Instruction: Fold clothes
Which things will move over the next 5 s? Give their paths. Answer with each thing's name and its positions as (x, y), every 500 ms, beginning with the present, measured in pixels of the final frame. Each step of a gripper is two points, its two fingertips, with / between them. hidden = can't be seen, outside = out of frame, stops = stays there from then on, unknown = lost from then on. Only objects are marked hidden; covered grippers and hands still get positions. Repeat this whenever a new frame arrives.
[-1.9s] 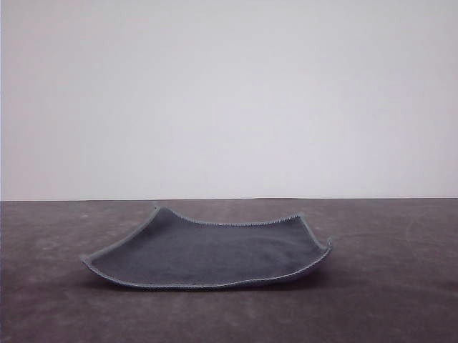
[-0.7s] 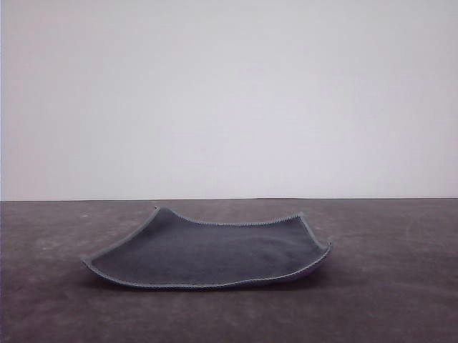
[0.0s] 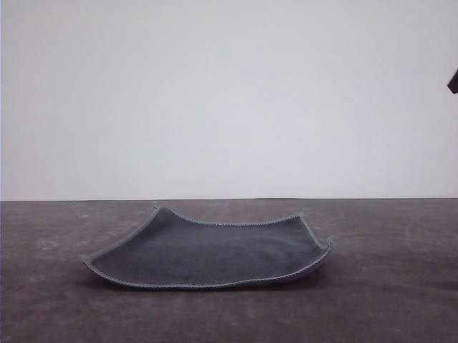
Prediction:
grey and purple cloth: (210, 252) (210, 252) (210, 252) (210, 252) (210, 252) (210, 252) (210, 252) (210, 252) (211, 250) (214, 242) (218, 235)
robot's left gripper: outside outside (29, 156)/(65, 134) (96, 205)/(128, 183) (138, 211)/(165, 192) (156, 224)/(182, 207) (171, 225)/(197, 207) (176, 220)/(186, 212) (165, 218)/(166, 218) (159, 210)/(159, 210) (156, 185)/(157, 185)
robot's right gripper: (443, 84)/outside (430, 79)/outside (366, 134)/(397, 158) (334, 176)/(359, 201) (307, 187)/(327, 209) (298, 201)/(317, 221) (288, 209)/(308, 229) (285, 225)/(291, 230) (289, 228)/(289, 229) (288, 207)/(288, 208) (282, 183)/(282, 183)

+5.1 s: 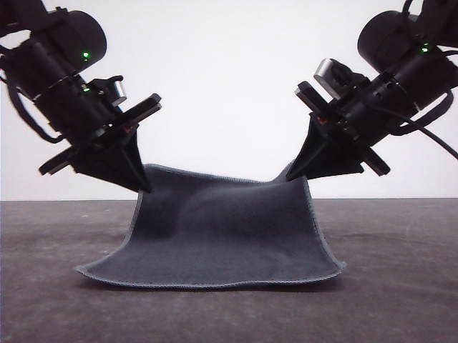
grey and purple cloth: (218, 234) (218, 227) (217, 240) (215, 254) (213, 268) (213, 269) (214, 268) (211, 266) (183, 256) (151, 248) (140, 259)
robot's left gripper: (148, 193)/(149, 192) (130, 187)/(131, 187) (90, 212)/(114, 198) (15, 158)/(44, 144) outside outside outside outside outside stops
robot's right gripper: (285, 179)/(285, 179) (302, 176)/(302, 177) (301, 182)/(318, 198) (350, 151)/(371, 172) (356, 180)/(378, 198) (329, 239)/(349, 256) (296, 251)/(311, 268) (300, 242)/(300, 242) (209, 169)/(209, 169) (104, 189)/(110, 198) (142, 160)/(164, 186)

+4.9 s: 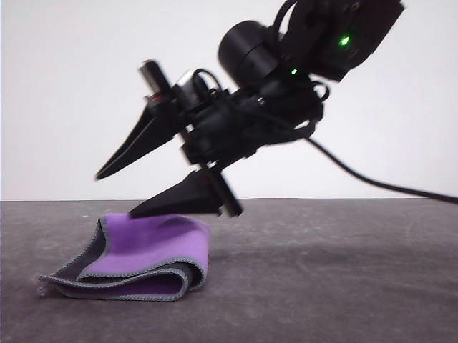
robot's right gripper: (96, 182)/(117, 211) (230, 152)/(253, 169) (369, 131)/(392, 142) (409, 116)/(412, 117) (409, 114)/(410, 115) (409, 114)/(410, 115) (409, 114)/(410, 115) (408, 113)/(409, 113) (411, 114)/(412, 114) outside outside

